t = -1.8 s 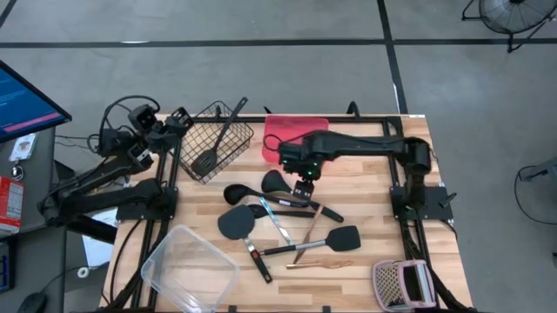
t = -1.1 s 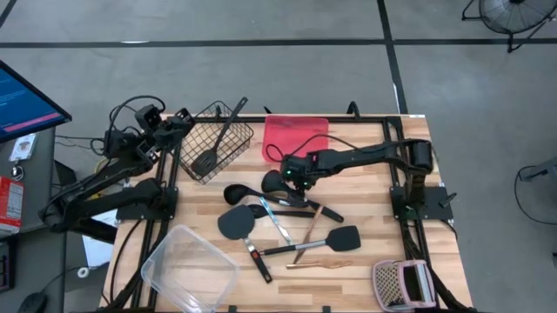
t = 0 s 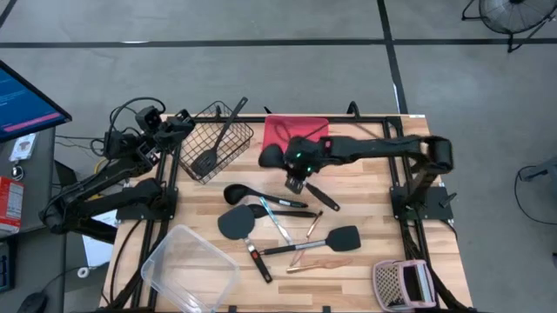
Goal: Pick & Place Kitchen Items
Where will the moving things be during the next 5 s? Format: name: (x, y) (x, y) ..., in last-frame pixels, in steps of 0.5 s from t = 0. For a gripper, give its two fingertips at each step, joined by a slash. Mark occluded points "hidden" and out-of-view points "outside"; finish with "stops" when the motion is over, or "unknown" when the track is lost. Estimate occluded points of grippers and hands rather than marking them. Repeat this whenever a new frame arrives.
black ladle with thick handle: (295, 176) (281, 138) (264, 139) (248, 139) (241, 138) (241, 136) (241, 135) (241, 135) (241, 135) (241, 138) (241, 140)
robot's left gripper: (195, 128)/(190, 133) (221, 121)/(214, 131) (245, 133)/(238, 145) (254, 141)/(247, 153) (254, 148)/(245, 160) (254, 147)/(247, 158) (254, 147)/(247, 157) (254, 146)/(247, 159) (256, 144)/(250, 157) (256, 151)/(253, 157) (253, 159)/(252, 161)
robot's right gripper: (286, 176)/(287, 174) (273, 143)/(274, 140) (254, 145)/(254, 142) (238, 141)/(238, 138) (234, 141)/(234, 138) (234, 139)/(234, 136) (234, 139)/(234, 136) (234, 138)/(234, 135) (234, 140)/(234, 137) (234, 143)/(233, 140) (234, 146)/(233, 143)

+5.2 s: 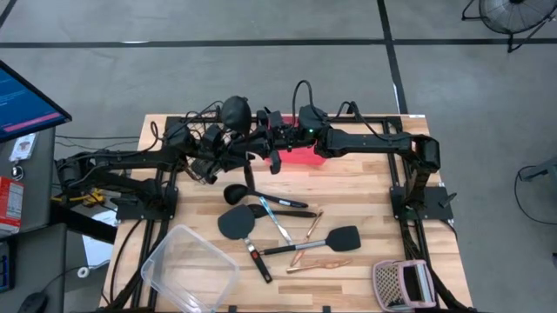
black ladle with thick handle: (240, 141) (243, 143) (245, 141) (237, 151) (221, 168) (205, 185) (202, 182) (195, 186) (162, 236) (144, 246) (138, 258)
robot's left gripper: (253, 160)/(251, 162) (253, 161)/(251, 163) (252, 160)/(250, 162) (233, 156)/(231, 156) (208, 192)/(207, 191) (198, 194)/(198, 193) (207, 184)/(206, 182) (195, 199)/(194, 198) (162, 244)/(162, 244) (142, 253)/(143, 254) (133, 265)/(134, 266)
robot's right gripper: (234, 147)/(233, 144) (237, 149)/(235, 142) (258, 149)/(254, 136) (289, 152)/(288, 140) (292, 160)/(290, 149) (302, 172)/(301, 162) (309, 167)/(307, 157) (308, 169)/(306, 160) stops

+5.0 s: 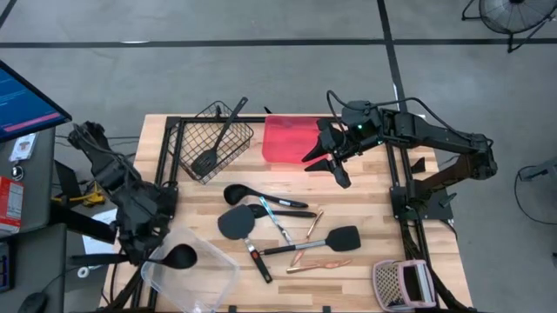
black ladle with thick handle: (138, 258) (157, 263) (175, 268) (186, 270) stops
black ladle with white label: (259, 196) (259, 196) (259, 196) (259, 196) (259, 196) (259, 196) (259, 196) (259, 196) (259, 196) (259, 196) (258, 175)
robot's left gripper: (133, 265)/(134, 266) (137, 267)/(141, 269) (136, 266)/(144, 272) (159, 245)/(165, 247) (206, 197)/(206, 203) (217, 158)/(218, 165) (222, 151)/(224, 160) stops
robot's right gripper: (304, 171)/(302, 162) (299, 176)/(297, 168) (297, 173)/(295, 162) (285, 171)/(285, 160) (282, 180)/(284, 169) (279, 175)/(282, 162) (284, 186)/(288, 173) (281, 199)/(284, 186) (280, 202)/(283, 189) (280, 210)/(283, 197) (283, 199)/(284, 195)

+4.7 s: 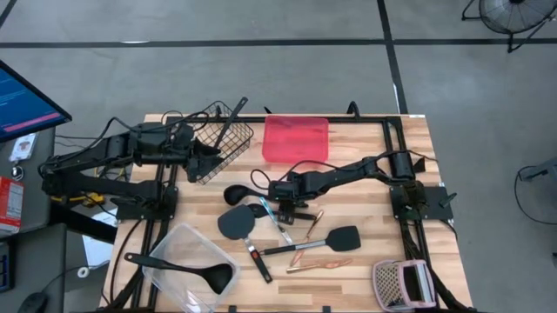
black ladle with white label: (259, 196) (257, 161) (248, 131) (242, 110) (249, 99) (254, 100) (265, 108) (276, 116) (268, 144) (249, 185) (220, 209)
robot's left gripper: (222, 152)/(224, 159) (223, 149)/(225, 157) (224, 146)/(227, 156) (240, 137)/(242, 148) (258, 143)/(258, 156) (271, 146)/(270, 160) (276, 154)/(275, 161) (262, 167)/(262, 171) (235, 170)/(235, 173) (209, 205)/(208, 207) (164, 208)/(164, 208)
robot's right gripper: (282, 207)/(284, 199) (280, 189)/(281, 186) (278, 151)/(280, 148) (251, 144)/(252, 141) (253, 135)/(255, 131) (253, 136)/(254, 133) (252, 141)/(253, 137) (255, 156)/(256, 150) (284, 180)/(286, 165) (320, 194)/(322, 180) (314, 203)/(316, 191)

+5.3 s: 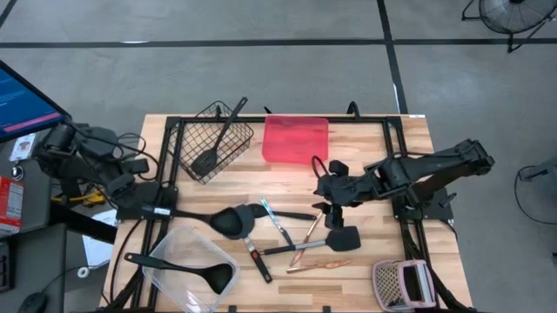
black ladle with white label: (198, 217) (185, 238) (174, 250) (187, 256) (199, 265) (204, 261) stops
robot's left gripper: (143, 217)/(144, 217) (126, 227)/(127, 227) (125, 238)/(127, 239) (140, 249)/(142, 252) (145, 245)/(150, 253) (165, 228)/(168, 233) (209, 178)/(205, 190) (213, 163)/(214, 177) stops
robot's right gripper: (312, 205)/(314, 193) (314, 207)/(315, 196) (314, 207)/(315, 195) (314, 207)/(315, 195) (314, 207)/(315, 195) (307, 211)/(311, 196) (275, 221)/(277, 207) (273, 224)/(278, 212) (274, 224)/(277, 216) (275, 217)/(276, 216) (272, 209)/(272, 208)

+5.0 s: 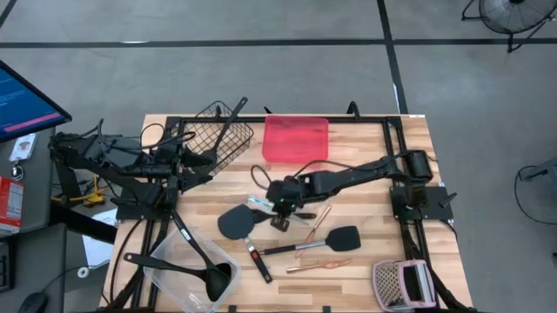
silver table knife: (278, 211) (285, 160) (292, 137) (293, 139) stops
robot's right gripper: (272, 209)/(272, 208) (279, 157)/(279, 156) (286, 132)/(286, 131) (288, 138)/(288, 138) (288, 141)/(290, 137) (296, 144)/(300, 133) (308, 224)/(307, 212) (282, 250)/(279, 235) (285, 256)/(282, 242) (284, 247)/(284, 243) (279, 235)/(279, 232)

